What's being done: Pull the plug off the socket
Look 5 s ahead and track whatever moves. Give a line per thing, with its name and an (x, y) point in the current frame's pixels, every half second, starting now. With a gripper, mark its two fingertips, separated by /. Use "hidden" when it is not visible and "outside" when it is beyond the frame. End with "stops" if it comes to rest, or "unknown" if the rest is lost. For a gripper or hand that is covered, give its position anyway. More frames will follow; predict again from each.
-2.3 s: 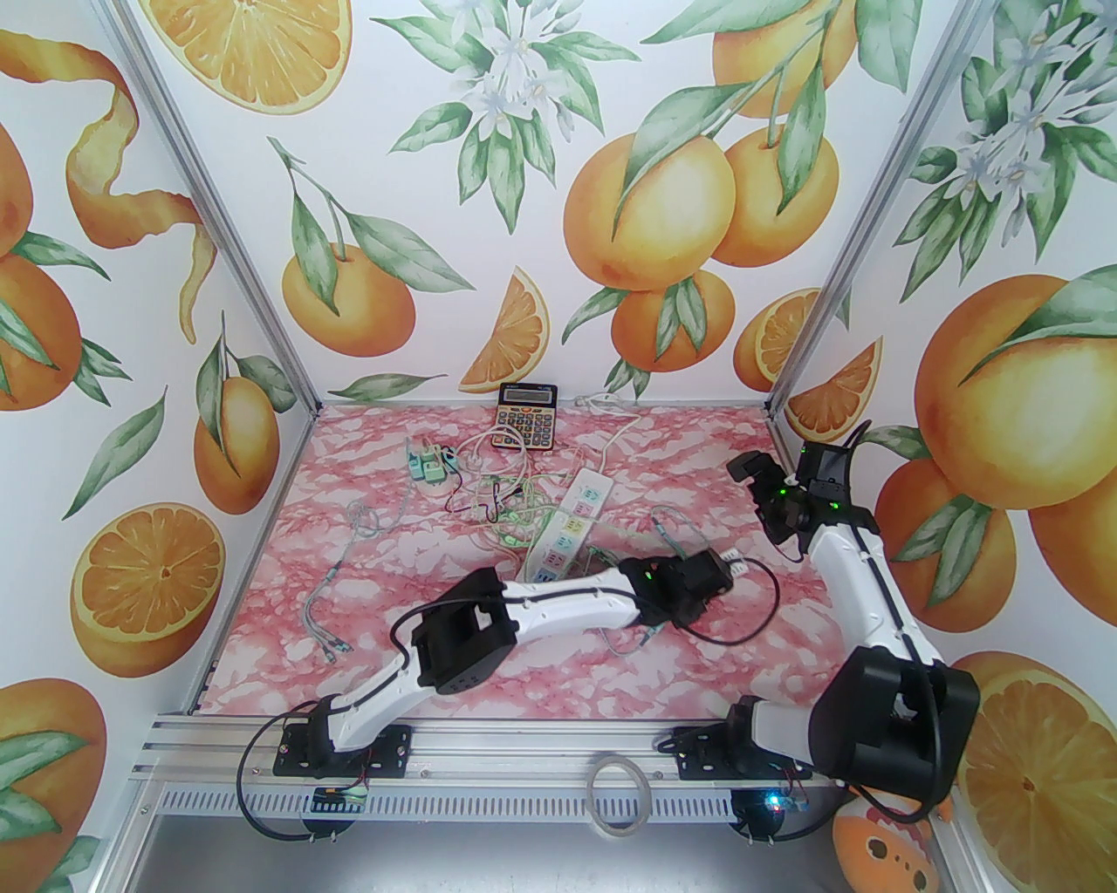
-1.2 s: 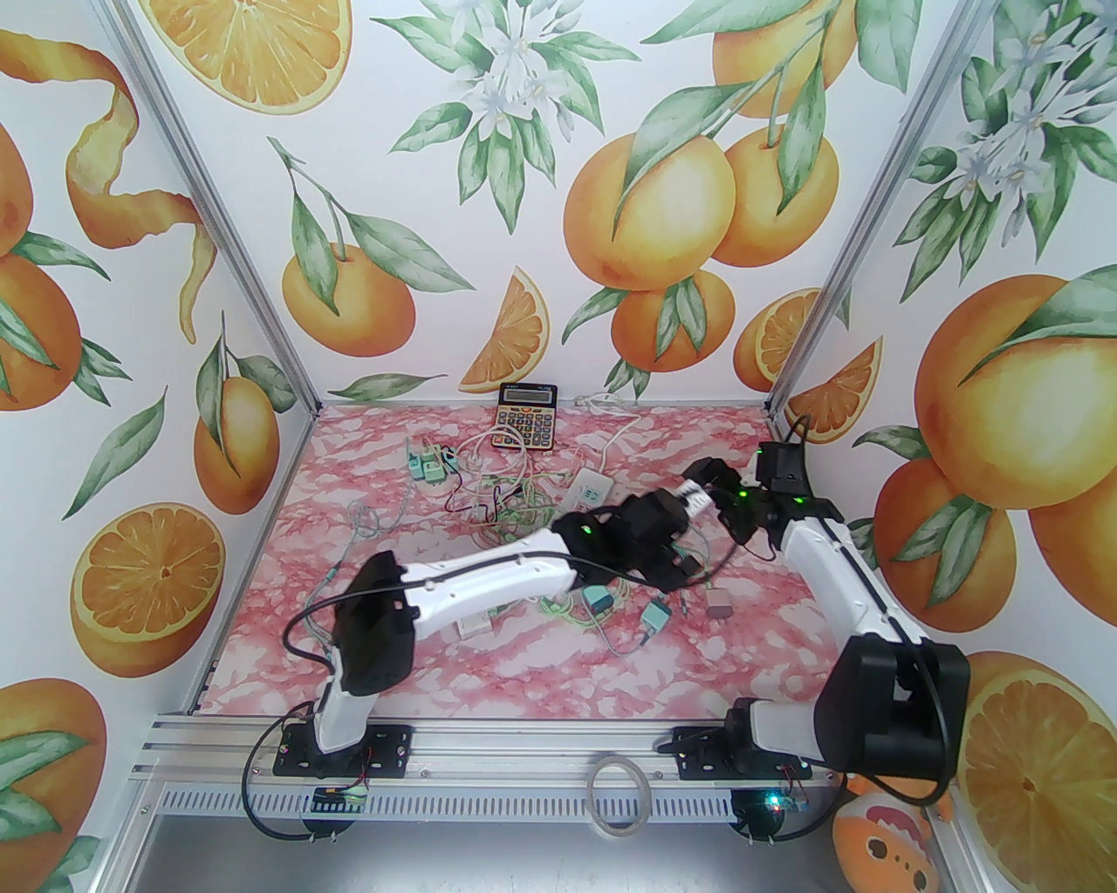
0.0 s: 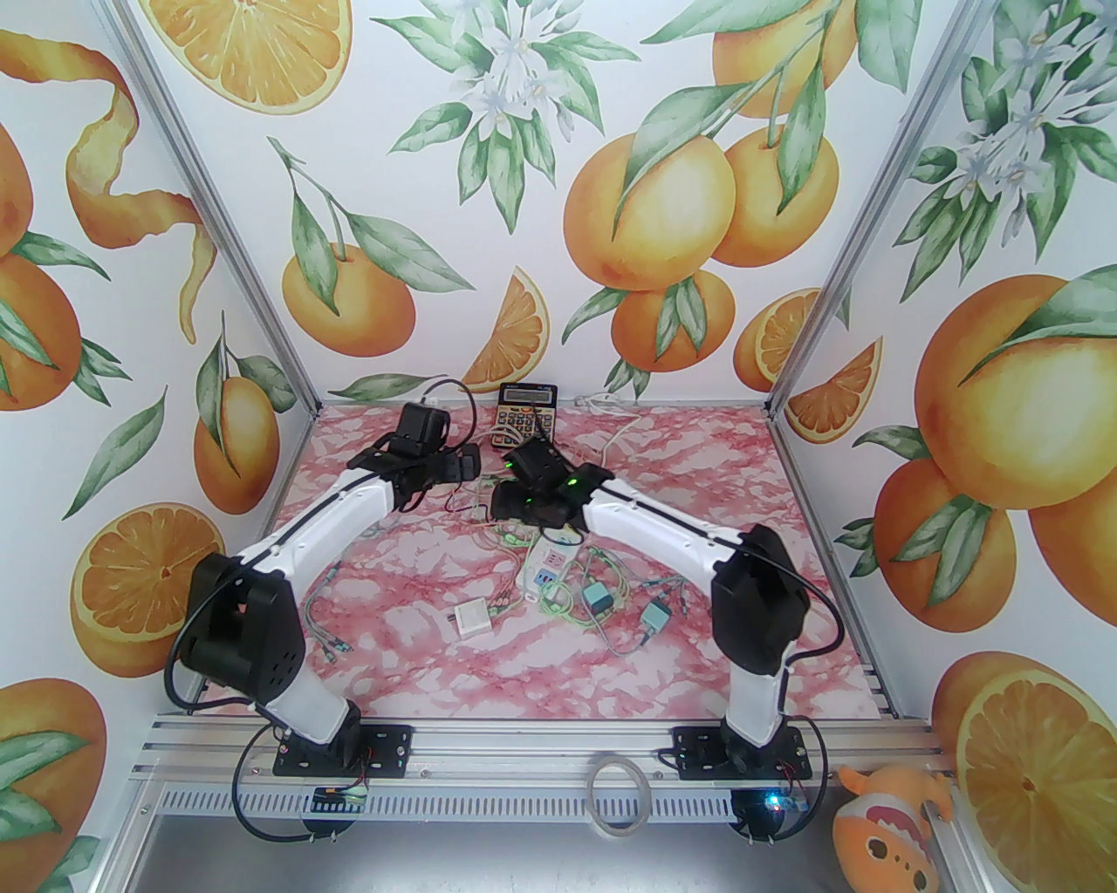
long white power strip: (565, 532) (570, 531) (588, 534) (636, 542) (672, 541) stops
round pink socket: hidden hidden hidden hidden hidden hidden (429, 471) (441, 492) (460, 519) (492, 541) (491, 544)
white charger: (473, 617) (473, 617) (477, 615) (503, 604) (549, 585) (555, 583) stops
teal charger plug: (597, 598) (600, 598) (618, 603) (667, 614) (700, 617) stops
teal charger plug: (654, 616) (654, 616) (666, 619) (704, 629) (735, 637) (735, 637) (735, 637) hidden hidden hidden hidden
teal charger plug: hidden hidden hidden hidden hidden hidden (415, 466) (429, 491) (451, 525) (488, 549) (491, 551)
light green charger plug: hidden hidden hidden hidden hidden hidden (428, 455) (435, 477) (449, 506) (478, 532) (478, 534)
light green charger plug: hidden hidden hidden hidden hidden hidden (435, 471) (448, 490) (469, 515) (502, 536) (503, 535)
teal charger plug: hidden hidden hidden hidden hidden hidden (449, 460) (455, 478) (467, 501) (492, 518) (490, 520)
left gripper: (478, 448)/(478, 474) (468, 449)/(469, 475) (461, 450)/(463, 476) (461, 450)/(463, 476) (456, 446)/(458, 471) (439, 431)/(442, 450) (422, 416)/(425, 429) (430, 440)/(433, 451) (451, 476)/(452, 487) (480, 502)/(480, 513) (468, 498)/(469, 515)
right gripper: (496, 490)/(492, 516) (502, 530)/(500, 552) (527, 547)/(527, 566) (589, 516)/(586, 535) (619, 496)/(615, 514) (582, 492)/(579, 514) (546, 488)/(542, 513) (529, 482)/(527, 507) (520, 480)/(518, 504) (509, 499)/(507, 522) (507, 519)/(507, 543)

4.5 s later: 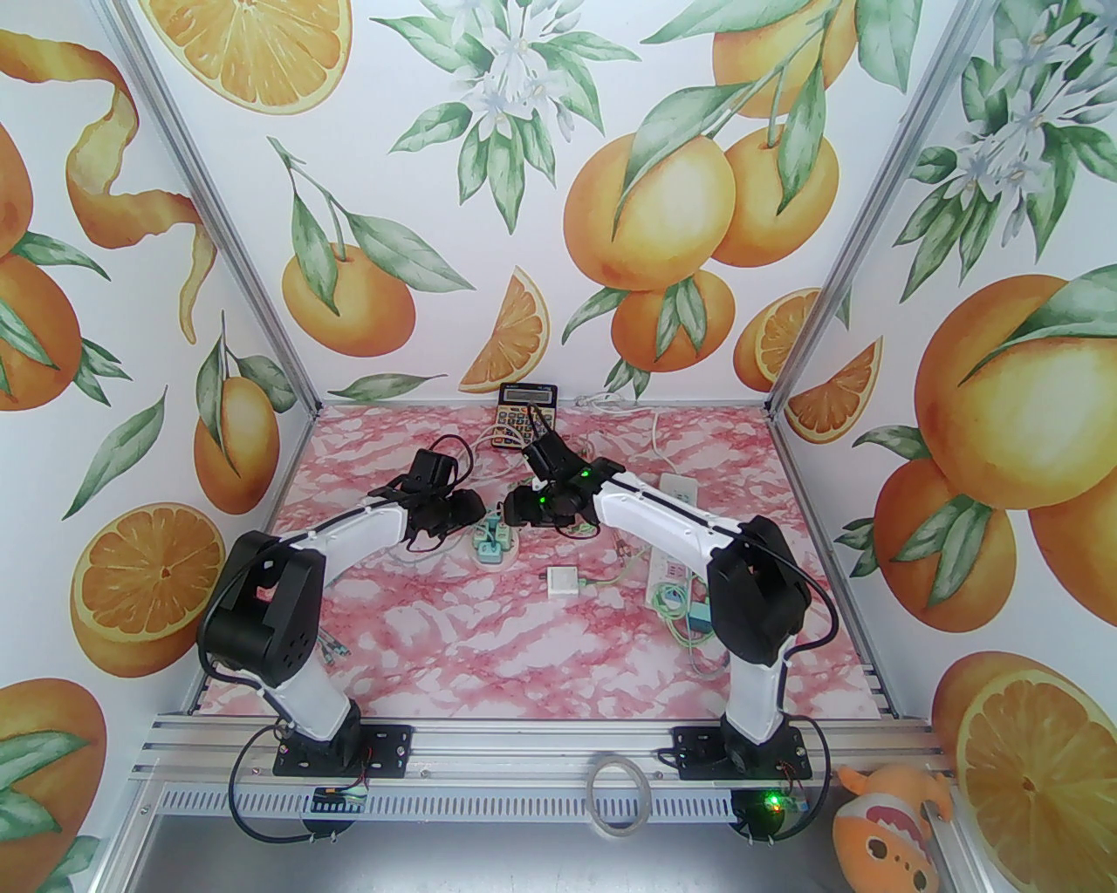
left gripper: (482, 504)/(482, 515) (469, 502)/(470, 520) (495, 558)/(490, 584) (519, 550)/(515, 577) (516, 546)/(513, 571) (510, 544)/(507, 569) stops
right gripper: (508, 501)/(506, 523) (508, 519)/(508, 543) (516, 524)/(516, 545) (529, 516)/(527, 538) (525, 512)/(524, 536) (518, 513)/(518, 537) (511, 517)/(512, 540) stops

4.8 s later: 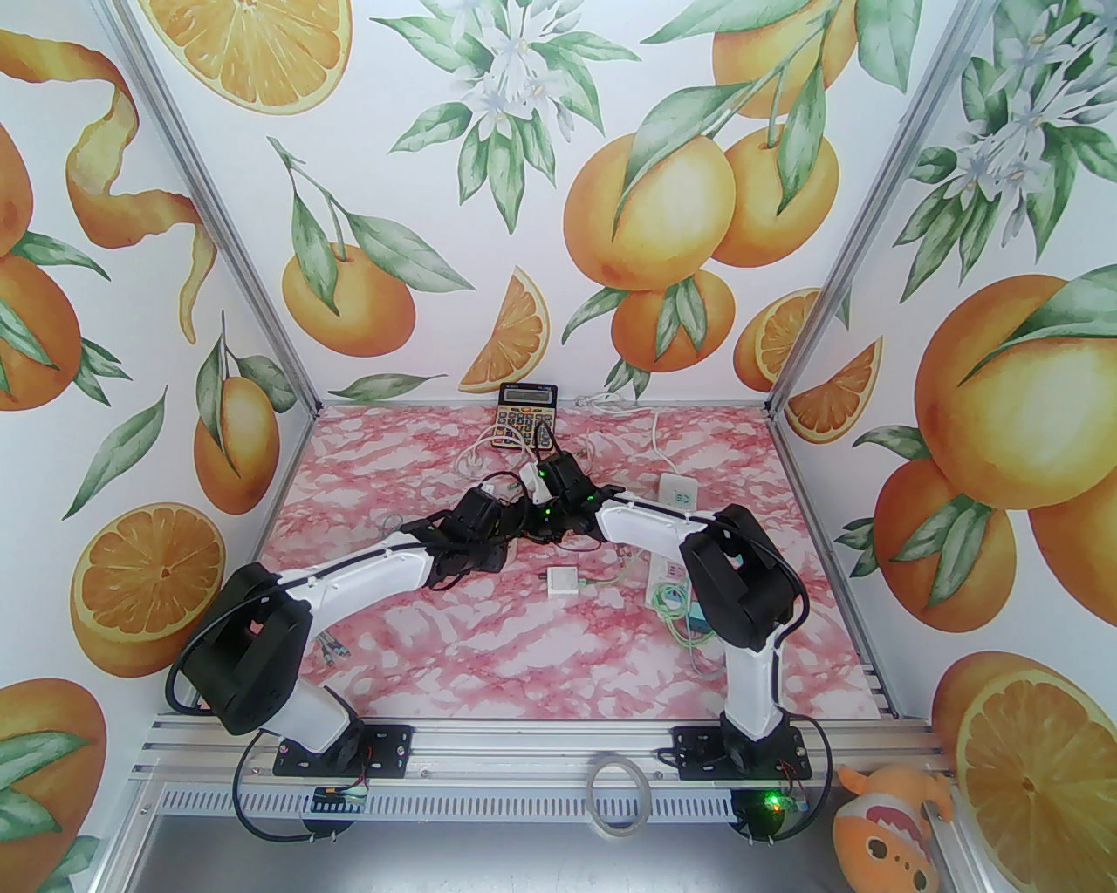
left gripper: (504, 544)/(499, 565) (502, 543)/(498, 565) (504, 545)/(500, 567) (504, 548)/(501, 569) (490, 536)/(486, 557) (453, 515)/(451, 535) (431, 495)/(432, 513) (433, 473)/(435, 490) (436, 457)/(439, 474) (440, 448)/(445, 470) (444, 440)/(451, 465)

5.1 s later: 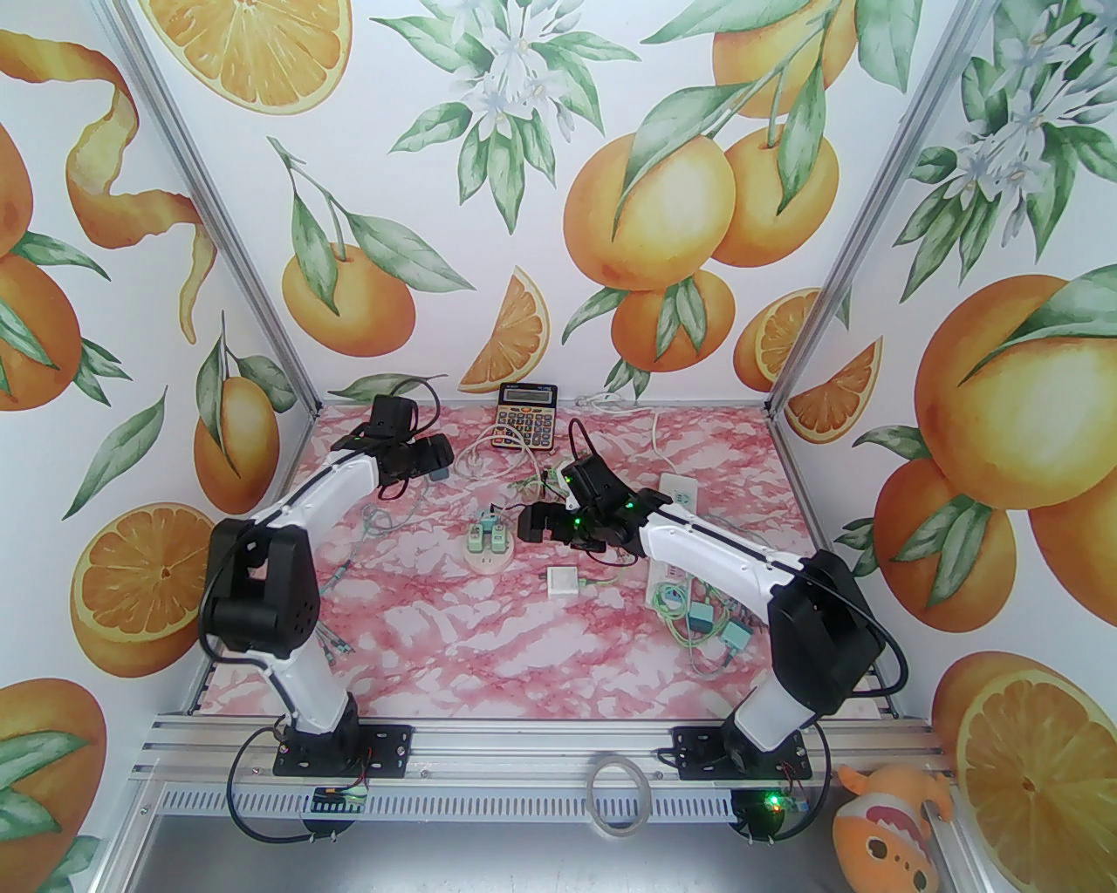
left gripper: (445, 438)/(452, 464) (463, 477)/(465, 504) (481, 516)/(478, 544) (489, 532)/(484, 559) (489, 533)/(486, 559) (493, 536)/(490, 561) (497, 540)/(493, 564) stops
right gripper: (520, 513)/(520, 539) (516, 516)/(516, 543) (511, 519)/(511, 546) (507, 522)/(508, 550) (504, 525)/(506, 552) stops

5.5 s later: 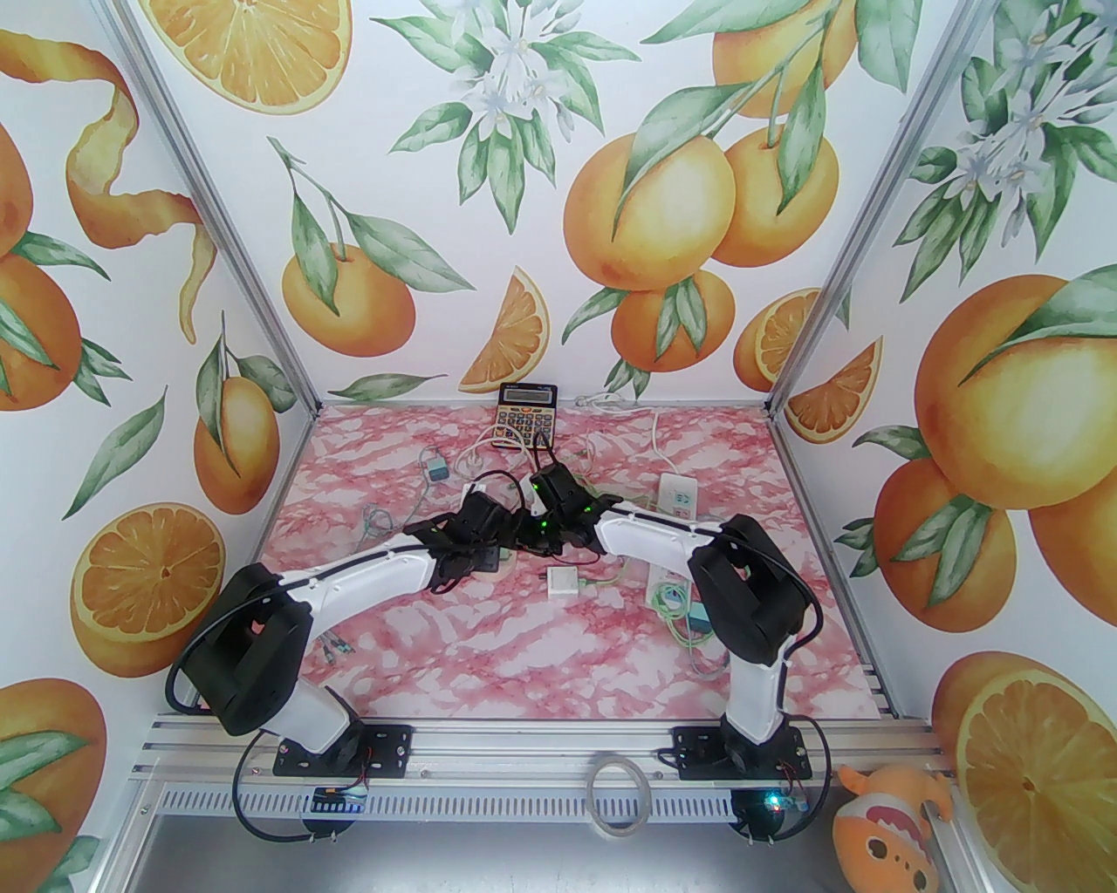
left gripper: (499, 549)/(496, 570) (485, 544)/(482, 565) (486, 544)/(483, 565) (487, 544)/(483, 565) (490, 548)/(486, 569) (492, 549)/(488, 570) (495, 539)/(492, 560) (502, 521)/(498, 542) (504, 542)/(498, 563) (503, 589)/(494, 610) (565, 638)/(560, 659)
right gripper: (499, 528)/(504, 548) (492, 528)/(497, 548) (492, 528)/(497, 548) (492, 528)/(497, 548) (491, 530)/(496, 549) (492, 530)/(497, 549) (493, 530)/(499, 549) (516, 515)/(517, 539) (540, 499)/(537, 527) (560, 487)/(553, 515) (560, 487)/(553, 515)

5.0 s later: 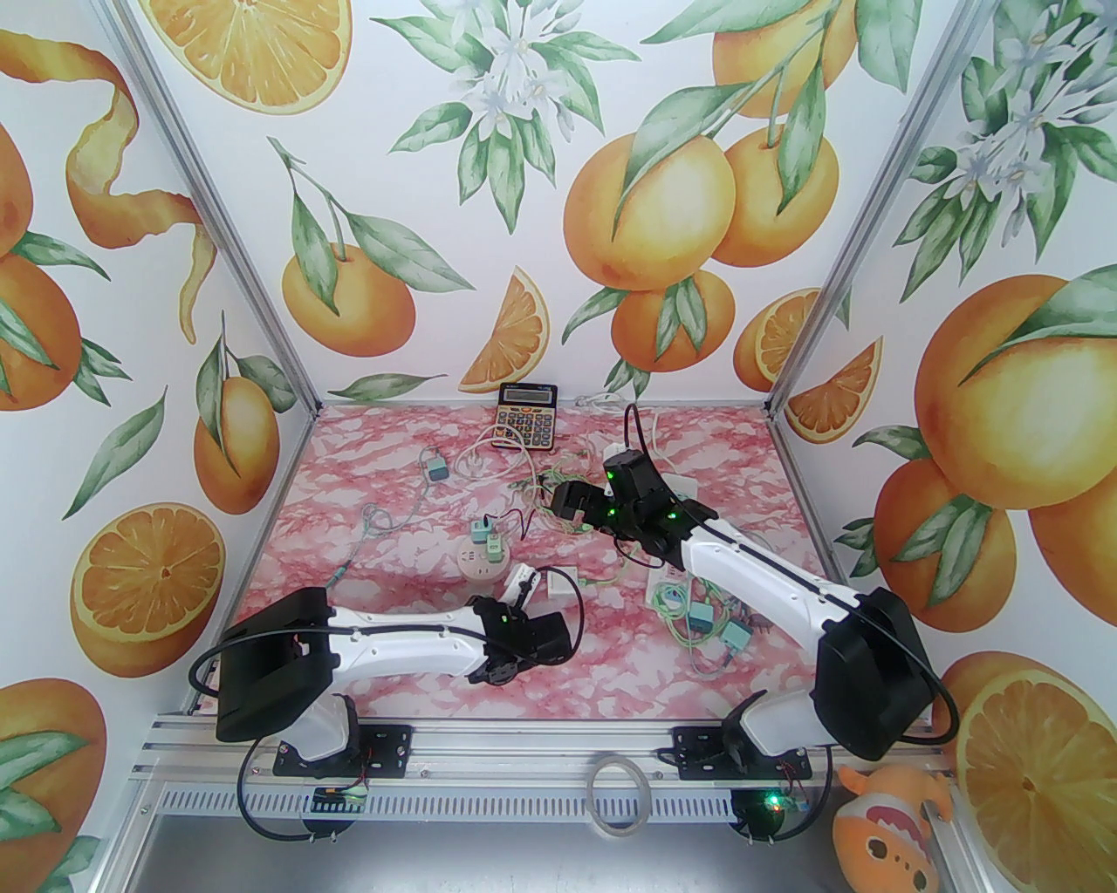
left gripper: (565, 638)/(560, 659) (574, 640)/(572, 666) (529, 600)/(515, 633) (464, 532)/(466, 560) (461, 535)/(466, 549) (459, 539)/(465, 552) (469, 542)/(472, 554) (479, 542)/(480, 554) stops
right gripper: (560, 487)/(553, 515) (560, 487)/(553, 515) (553, 492)/(548, 521) (499, 508)/(498, 537) (477, 539)/(478, 563) (477, 543)/(481, 563) (479, 545)/(484, 564) (485, 543)/(490, 563) stops

